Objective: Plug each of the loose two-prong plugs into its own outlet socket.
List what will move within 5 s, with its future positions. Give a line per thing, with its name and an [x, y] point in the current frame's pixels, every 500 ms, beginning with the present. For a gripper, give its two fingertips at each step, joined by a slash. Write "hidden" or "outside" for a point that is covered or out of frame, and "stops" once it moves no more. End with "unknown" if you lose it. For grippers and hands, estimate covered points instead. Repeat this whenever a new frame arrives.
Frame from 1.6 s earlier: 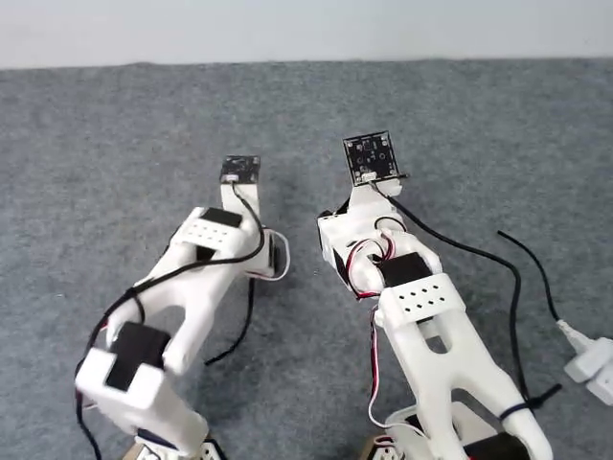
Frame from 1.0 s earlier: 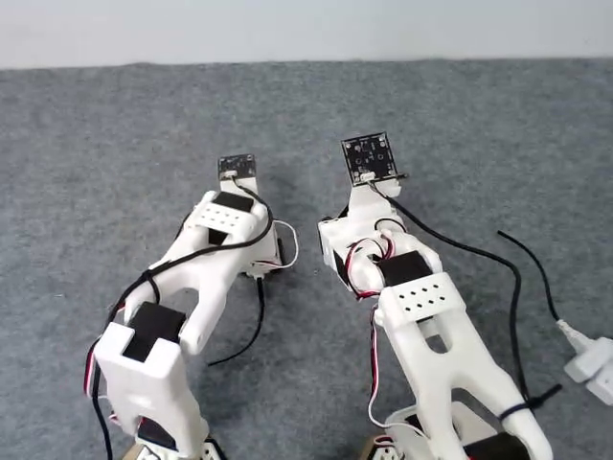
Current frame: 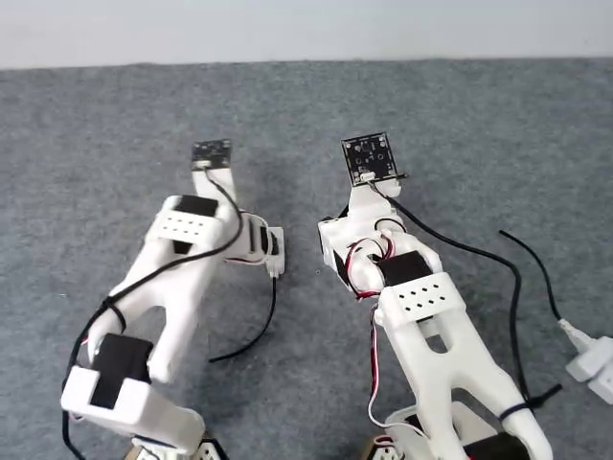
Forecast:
two-prong plug with black cord: [360, 204] [360, 204] [360, 204] [360, 204] [360, 204] [360, 204] [360, 204] [363, 202] [370, 197] [385, 194] [407, 191]
left gripper: [222, 252]/[258, 247] [207, 275]/[236, 274] [192, 299]/[215, 301] [184, 321]/[200, 326] [202, 340]/[215, 347] [212, 344]/[223, 351] [218, 346]/[229, 353] [236, 343]/[249, 350] [253, 284]/[271, 291] [260, 242]/[281, 245] [256, 234]/[279, 235]
right gripper: [348, 205]/[370, 203] [348, 205]/[370, 203] [348, 205]/[370, 203] [348, 205]/[370, 203] [348, 205]/[370, 203] [348, 205]/[370, 203] [348, 205]/[370, 203] [350, 203]/[372, 201] [357, 196]/[379, 196] [372, 193]/[394, 194] [395, 189]/[417, 192]

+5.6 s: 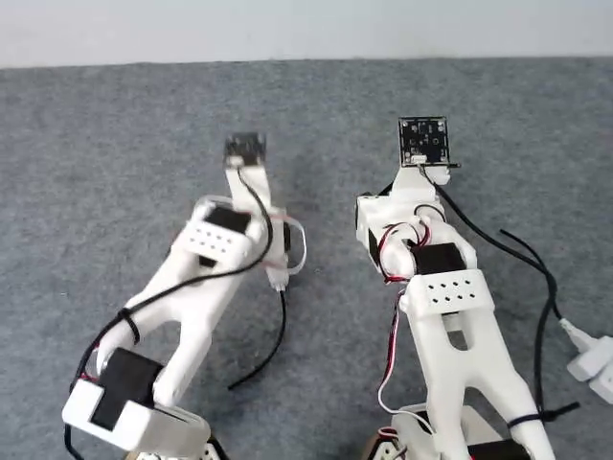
white outlet socket with black cord: [278, 273] [276, 273] [271, 272] [270, 243] [269, 207] [269, 210] [270, 210] [268, 210] [302, 214] stops
left gripper: [249, 246]/[277, 247] [257, 269]/[288, 269] [258, 271]/[285, 268] [259, 240]/[285, 237] [258, 201]/[284, 199] [260, 202]/[284, 201] [265, 197]/[286, 200] [248, 193]/[266, 196] [260, 211]/[277, 214] [290, 206]/[308, 209] [290, 201]/[310, 201]

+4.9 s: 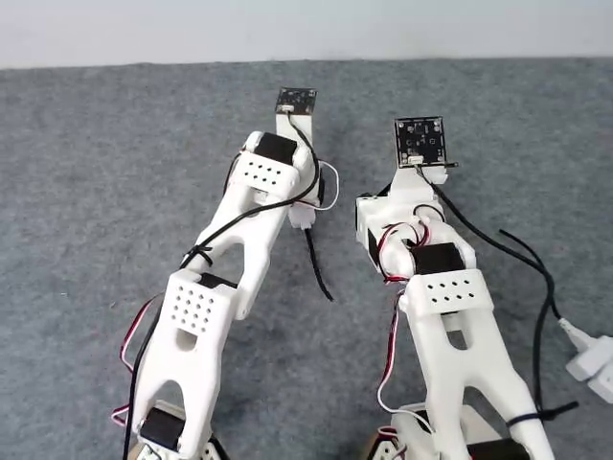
white outlet socket with black cord: [302, 214] [301, 214] [302, 214] [302, 214] [300, 213] [294, 215] [292, 216] [273, 216] [290, 200] [293, 210] [292, 220]
left gripper: [290, 200]/[310, 201] [288, 201]/[310, 201] [289, 198]/[313, 197] [289, 195]/[318, 195] [286, 203]/[317, 202] [282, 219]/[316, 220] [280, 224]/[316, 226] [262, 223]/[292, 222] [279, 206]/[306, 201] [285, 216]/[323, 207] [283, 217]/[326, 207]

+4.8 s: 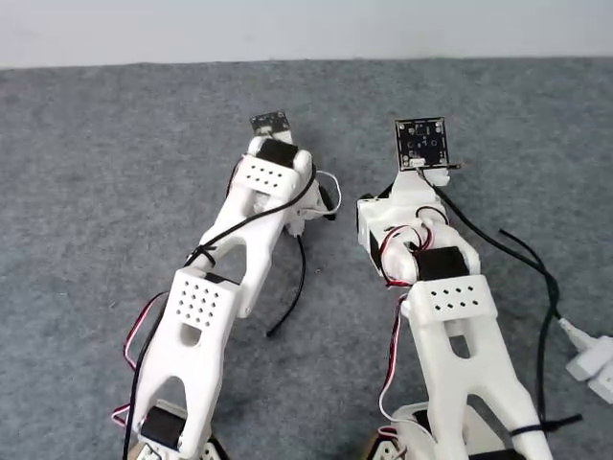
white outlet socket with black cord: [292, 220] [292, 220] [290, 220] [285, 220] [270, 225] [260, 224] [254, 223] stops
two-prong plug with black cord: [408, 193] [408, 193] [408, 193] [408, 193] [408, 193] [408, 193] [408, 193] [406, 193] [377, 196] [349, 200] [297, 182]
left gripper: [285, 228]/[332, 217] [281, 197]/[314, 190] [294, 201]/[314, 197] [288, 204]/[304, 202] [272, 206]/[289, 203] [261, 204]/[278, 201] [253, 200]/[269, 197] [246, 191]/[263, 189] [189, 201]/[207, 199] [132, 211]/[150, 209] [120, 258]/[137, 258]
right gripper: [396, 191]/[418, 194] [396, 191]/[418, 194] [396, 191]/[418, 194] [396, 191]/[418, 194] [396, 191]/[418, 194] [396, 191]/[418, 194] [396, 191]/[418, 194] [394, 191]/[416, 194] [365, 196]/[387, 196] [336, 201]/[358, 199] [285, 186]/[306, 183]

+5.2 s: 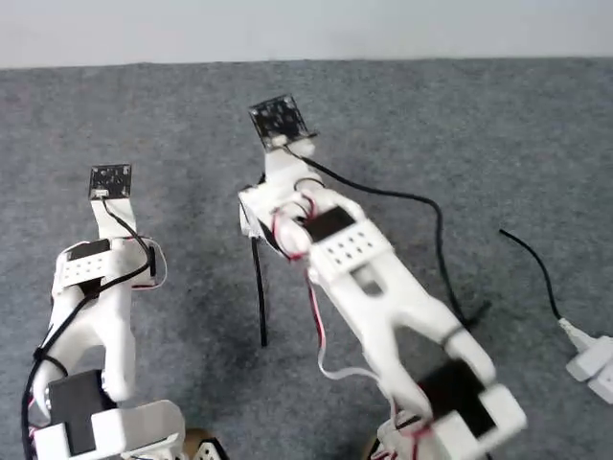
white outlet socket with black cord: [253, 222] [253, 222] [253, 223] [255, 227] [255, 233] [251, 234] [249, 233] [334, 235] [474, 231] hidden hidden
two-prong plug with black cord: [279, 175] [261, 173] [265, 175] [265, 181] [255, 187] [237, 183] [235, 186] hidden hidden hidden hidden
left gripper: [119, 276]/[135, 276] [119, 276]/[135, 276] [119, 276]/[135, 276] [119, 276]/[135, 276] [118, 277]/[134, 276] [117, 277]/[133, 276] [117, 277]/[133, 276] [122, 276]/[138, 275] [132, 279]/[148, 279] [143, 286]/[159, 287] [150, 301]/[166, 303]
right gripper: [266, 180]/[287, 177] [249, 180]/[270, 177] [252, 181]/[273, 179] [252, 188]/[273, 186] [243, 196]/[264, 194] [226, 200]/[247, 197] [223, 204]/[244, 201] [316, 206]/[337, 207] [469, 208]/[490, 217] outside outside

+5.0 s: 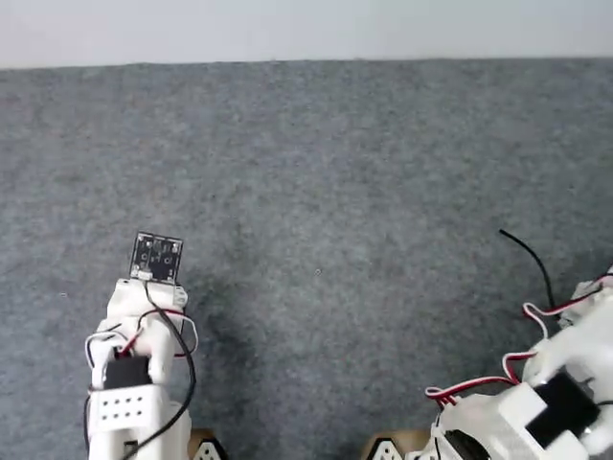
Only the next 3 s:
left gripper: [150, 303]/[166, 305] [152, 313]/[167, 315] [156, 319]/[171, 322] [158, 325]/[173, 327] [158, 327]/[174, 330] stops
right gripper: outside outside [511, 341]/[529, 351] [463, 347]/[482, 351] [461, 349]/[479, 352] [459, 351]/[476, 353] [457, 352]/[473, 354]

